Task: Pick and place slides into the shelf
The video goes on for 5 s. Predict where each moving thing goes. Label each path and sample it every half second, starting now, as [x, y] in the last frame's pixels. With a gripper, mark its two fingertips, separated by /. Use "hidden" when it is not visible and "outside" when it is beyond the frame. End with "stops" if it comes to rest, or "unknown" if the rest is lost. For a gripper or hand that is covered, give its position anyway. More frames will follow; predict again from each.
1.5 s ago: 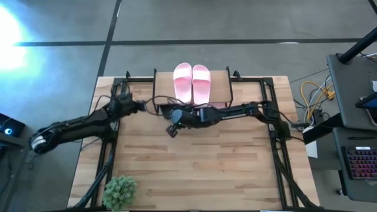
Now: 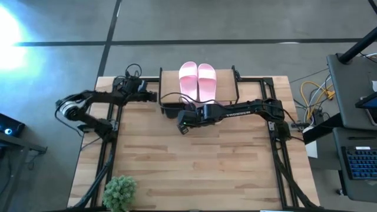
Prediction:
robot's left gripper: [157, 93]/[157, 93] [146, 93]/[146, 93] [143, 91]/[143, 91] [144, 92]/[144, 92] [145, 93]/[145, 93] [146, 93]/[146, 93] [146, 94]/[146, 94] [146, 94]/[146, 94] [146, 94]/[146, 94] [146, 95]/[146, 95] [149, 98]/[149, 98]
robot's right gripper: [190, 120]/[190, 120] [191, 125]/[191, 125] [189, 120]/[189, 120] [187, 127]/[187, 127] [201, 133]/[201, 133] [200, 132]/[200, 132] [202, 119]/[202, 119] [209, 133]/[209, 133] [214, 126]/[214, 126] [214, 123]/[214, 123] [220, 126]/[220, 126]

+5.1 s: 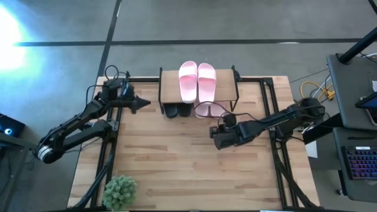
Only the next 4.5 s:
robot's left gripper: [149, 100]/[149, 100] [136, 95]/[136, 95] [157, 94]/[157, 94] [156, 115]/[156, 115] [150, 123]/[150, 123] stops
robot's right gripper: [219, 126]/[219, 126] [208, 120]/[208, 120] [232, 115]/[232, 115] [234, 128]/[234, 128] [244, 131]/[244, 131] [245, 133]/[245, 133] [242, 135]/[242, 134] stops

